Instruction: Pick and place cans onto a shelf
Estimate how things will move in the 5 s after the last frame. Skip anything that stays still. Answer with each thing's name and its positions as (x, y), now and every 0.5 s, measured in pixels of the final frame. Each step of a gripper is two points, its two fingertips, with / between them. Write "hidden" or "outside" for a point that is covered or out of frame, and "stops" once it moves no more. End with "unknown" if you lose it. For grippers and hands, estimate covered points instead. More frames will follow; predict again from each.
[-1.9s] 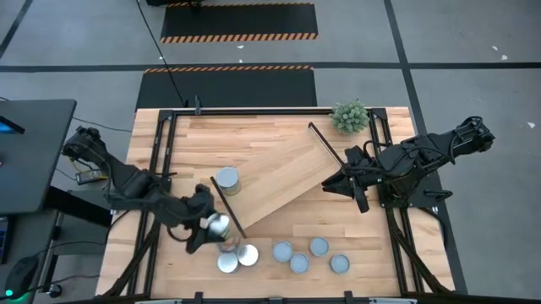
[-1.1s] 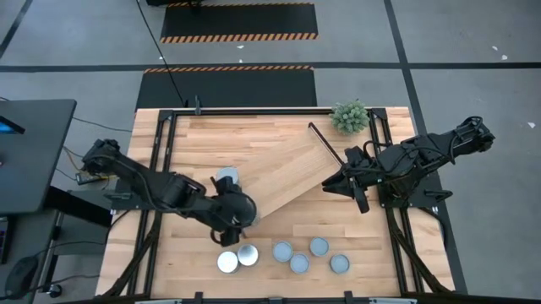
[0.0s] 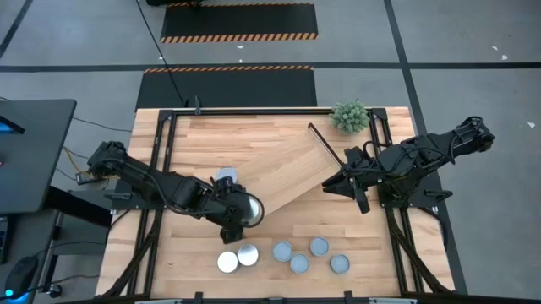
tall silver tin can: (249, 209) (249, 209) (246, 207) (247, 208) (246, 207) (244, 204) (242, 202) (240, 201) stops
robot's left gripper: (243, 200)/(248, 223) (240, 197)/(246, 219) (234, 196)/(241, 218) (227, 204)/(231, 228) (212, 201)/(217, 220) (209, 198)/(213, 211) (211, 203)/(215, 213) (216, 207)/(219, 218) (211, 228)/(213, 239) (206, 248)/(207, 268) (208, 256)/(211, 279)
robot's right gripper: (323, 190)/(322, 185) (323, 191)/(322, 186) (316, 194)/(315, 189) (287, 213)/(287, 208) (269, 224)/(269, 219) (256, 220)/(256, 215) (254, 216)/(255, 211) (251, 203)/(251, 199) (258, 215)/(258, 210) (280, 228)/(280, 225) (304, 217)/(304, 216)

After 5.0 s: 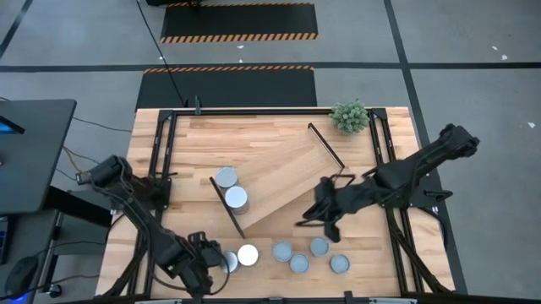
tall silver tin can: (229, 261) (229, 261) (231, 264) (234, 264) (236, 263) (230, 265) (230, 263) (245, 250) (259, 192) (262, 160) (260, 164)
robot's left gripper: (208, 256)/(211, 279) (213, 263)/(215, 284) (224, 259)/(227, 280) (232, 256)/(235, 277) (234, 256)/(236, 276) (230, 258)/(232, 277) (226, 257)/(227, 276) (244, 250)/(244, 270) (258, 180)/(265, 199) (255, 147)/(264, 161) (250, 158)/(258, 173)
robot's right gripper: (304, 217)/(304, 216) (320, 195)/(320, 194) (320, 196)/(320, 195) (320, 196)/(320, 195) (320, 196)/(320, 195) (320, 196)/(320, 195) (320, 196)/(320, 195) (319, 194)/(319, 193) (319, 193)/(319, 193) (318, 191)/(318, 191) (316, 188)/(316, 188)

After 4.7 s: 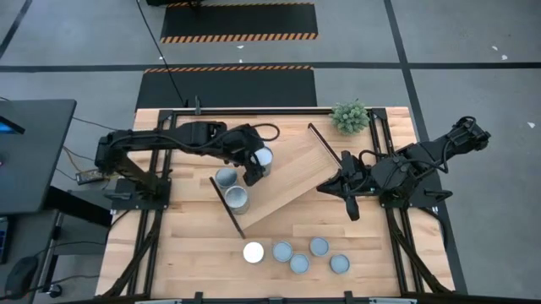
tall silver tin can: (261, 161) (259, 166) (256, 171) (255, 170) (255, 170) (259, 170) (260, 172) stops
robot's left gripper: (256, 155)/(264, 169) (249, 158)/(256, 174) (249, 163)/(255, 180) (249, 162)/(255, 179) (249, 163)/(256, 179) (253, 163)/(259, 179) (254, 165)/(262, 181) (253, 164)/(261, 179) (254, 164)/(262, 179) stops

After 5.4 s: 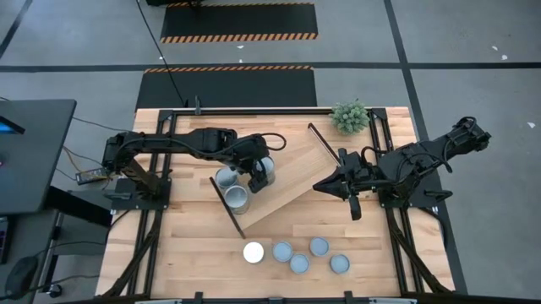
robot's left gripper: (258, 164)/(266, 178) (260, 159)/(269, 174) (262, 158)/(272, 177) (261, 157)/(272, 176) (259, 157)/(271, 175) (261, 156)/(270, 176) (274, 149)/(281, 170) (274, 144)/(283, 165) (266, 145)/(275, 166) (269, 131)/(279, 152) (273, 138)/(283, 157)

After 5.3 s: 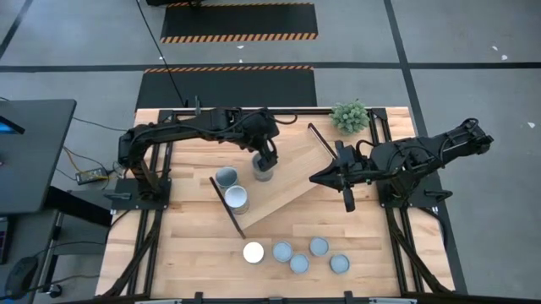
tall silver tin can: (263, 167) (254, 170) (248, 172) stops
robot's left gripper: (266, 139)/(276, 158) (257, 142)/(268, 161) (252, 145)/(262, 163) (272, 166)/(270, 191) (263, 216)/(258, 244) (252, 251)/(245, 281) (239, 261)/(234, 289) (254, 247)/(248, 272) (260, 249)/(251, 273) (264, 259)/(253, 280) (239, 281)/outside
robot's right gripper: (309, 180)/(309, 179) (309, 180)/(309, 179) (309, 179)/(309, 178) (316, 179)/(316, 178) (325, 181)/(325, 181) (318, 196)/(318, 195) (301, 228)/(301, 228) (298, 245)/(298, 245) (305, 239)/(305, 239) (307, 242)/(307, 242) (300, 252)/(300, 251)

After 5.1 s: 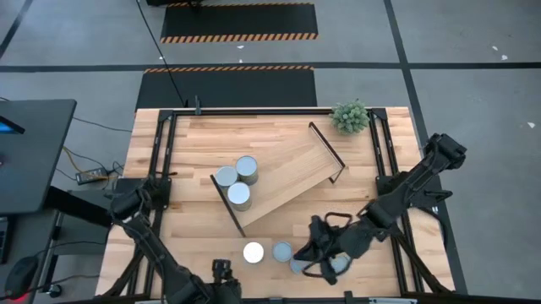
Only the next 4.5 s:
tall silver tin can: (254, 253) (254, 253) (254, 253) (254, 253) (254, 253) (255, 253) (259, 257) (264, 261) (269, 258) (276, 246)
robot's left gripper: (235, 280)/(233, 302) (235, 270)/(240, 285) (236, 264)/(239, 274) (240, 258)/(242, 271) (247, 244)/(252, 267) (256, 244)/(261, 265) (260, 249)/(264, 266) (265, 248)/(270, 268) (270, 249)/(275, 269) (276, 234)/(284, 254)
robot's right gripper: (293, 257)/(293, 257) (275, 269)/(275, 269) (277, 270)/(277, 270) (276, 266)/(276, 266) (276, 267)/(276, 266) (276, 267)/(276, 266) (279, 266)/(279, 265) (285, 271)/(283, 258) (291, 264)/(289, 242) (301, 247)/(301, 225)

